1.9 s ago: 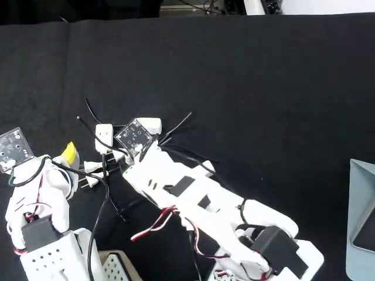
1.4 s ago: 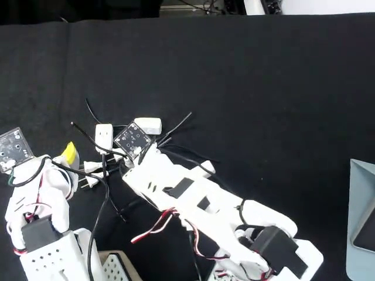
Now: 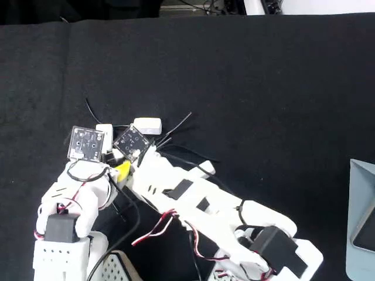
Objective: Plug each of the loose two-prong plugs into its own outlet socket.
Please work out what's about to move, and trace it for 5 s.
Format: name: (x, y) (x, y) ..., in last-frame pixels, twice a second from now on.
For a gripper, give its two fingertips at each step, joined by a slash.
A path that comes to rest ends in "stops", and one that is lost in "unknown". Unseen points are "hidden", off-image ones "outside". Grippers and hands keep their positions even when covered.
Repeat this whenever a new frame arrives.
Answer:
white two-prong plug with black cord: (132, 166) (131, 166) (132, 169) (131, 168) (129, 168) hidden hidden hidden (159, 180) (156, 180) (158, 184)
left gripper: (129, 161)/(120, 159) (122, 160)/(117, 160) (112, 157)/(108, 159) (101, 155)/(96, 157) (86, 153)/(82, 156) (80, 153)/(75, 155) stops
right gripper: (127, 169)/(136, 162) (131, 171)/(137, 163) (134, 173)/(140, 165) (135, 174)/(139, 165) (130, 174)/(135, 165) (123, 177)/(128, 169) (117, 183)/(122, 174) (136, 177)/(142, 169) (153, 180)/(160, 172) (154, 185)/(161, 177) (155, 189)/(162, 181)

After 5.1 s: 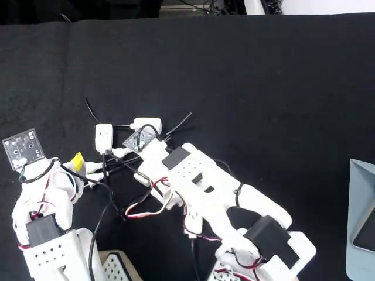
white two-prong plug with black cord: (158, 185) (170, 186) (192, 188) (200, 190) (201, 190) (198, 190) (195, 188) (195, 188) (194, 187) (186, 178) (170, 160)
right gripper: (156, 190)/(163, 182) (168, 191)/(175, 183) (189, 193)/(196, 186) (198, 195)/(205, 187) (198, 195)/(205, 187) (195, 195)/(202, 187) (192, 193)/(199, 185) (192, 193)/(199, 185) (191, 192)/(198, 184) (182, 182)/(190, 175) (166, 163)/(175, 157)

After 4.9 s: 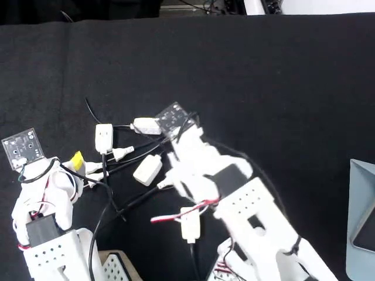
white two-prong plug with black cord: (174, 160) (156, 162) (138, 164) (134, 164) (134, 163) (135, 163) (136, 164) (137, 166) (138, 167) hidden (148, 166)
left gripper: (79, 151)/(75, 155) (79, 151)/(75, 155) (79, 151)/(75, 155) (79, 151)/(75, 155) (112, 140)/(81, 143) (129, 156)/(104, 152) (130, 159)/(111, 156) (130, 162)/(117, 159) (131, 162)/(122, 161) (134, 160)/(126, 159) (138, 159)/(132, 159)
right gripper: (169, 162)/(178, 156) (151, 165)/(160, 158) (133, 167)/(142, 160) (131, 170)/(139, 162) (131, 170)/(139, 162) (132, 170)/(141, 162) (134, 170)/(142, 163) (135, 170)/(143, 163) (136, 170)/(144, 163) (138, 170)/(146, 163) (142, 168)/(150, 162)

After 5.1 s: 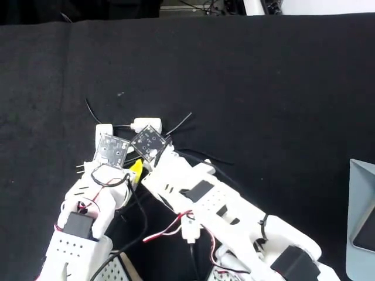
white two-prong plug with black cord: (148, 166) (148, 167) (147, 167) hidden hidden hidden hidden (137, 167) (137, 168) (137, 168) (140, 156)
left gripper: (140, 159)/(134, 159) (138, 160)/(132, 159) (131, 155)/(122, 155) (128, 148)/(113, 148) (123, 155)/(114, 155) (98, 153)/(93, 155) (98, 153)/(93, 155) (98, 153)/(93, 155) (98, 153)/(93, 155) (98, 153)/(93, 155) (87, 151)/(81, 154)
right gripper: (143, 167)/(152, 162) (143, 170)/(152, 164) (141, 173)/(151, 166) (140, 177)/(149, 170) (143, 179)/(154, 170) (144, 184)/(157, 172) (139, 180)/(151, 169) (135, 175)/(145, 166) (134, 174)/(143, 166) (134, 174)/(142, 166) (135, 162)/(144, 155)

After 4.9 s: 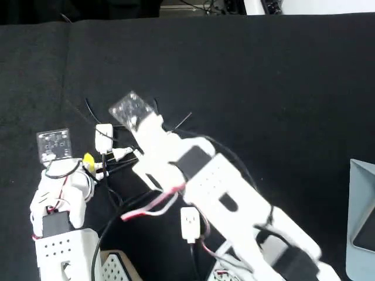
white two-prong plug with black cord: (141, 157) (137, 154) (133, 157) (132, 165) (140, 167) (145, 166) (145, 162) (146, 163) (147, 167) (148, 170) (156, 143)
left gripper: (87, 153)/(83, 155) (85, 146)/(76, 149) (96, 140)/(81, 144) (120, 139)/(100, 142) (113, 139)/(91, 141) (97, 136)/(77, 141) (93, 136)/(73, 142) (93, 136)/(73, 142) (93, 136)/(73, 142) (93, 136)/(73, 142) (90, 137)/(70, 142)
right gripper: (135, 162)/(144, 155) (132, 160)/(142, 153) (129, 162)/(139, 156) (127, 170)/(139, 163) (134, 171)/(146, 163) (139, 169)/(150, 162) (139, 166)/(150, 159) (140, 167)/(150, 161) (142, 171)/(152, 164) (142, 173)/(152, 166) (150, 146)/(160, 140)

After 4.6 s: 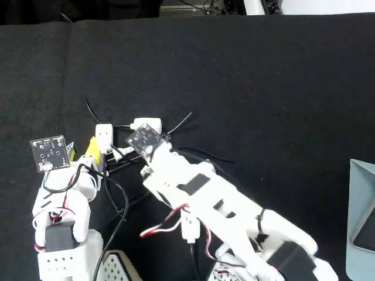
white two-prong plug with black cord: (148, 170) (158, 136) (167, 102) (170, 83) (162, 86) (159, 87) stops
white outlet socket with black cord: (155, 169) hidden hidden hidden (174, 94) stops
white two-prong plug with black cord: hidden hidden hidden (169, 180) (169, 180) hidden hidden hidden hidden hidden (142, 174)
left gripper: (93, 136)/(73, 142) (89, 137)/(70, 143) (86, 137)/(66, 143) (80, 138)/(60, 145) (70, 140)/(52, 149) (67, 140)/(48, 150) stops
right gripper: (142, 174)/(152, 167) (152, 139)/(162, 134) (162, 105)/(172, 100) (168, 104)/(179, 98) (169, 152)/(180, 143) (165, 185)/(175, 173) (155, 191)/(166, 179) (147, 189)/(157, 178) (140, 190)/(148, 180) (133, 191)/(139, 182) (137, 181)/(142, 172)

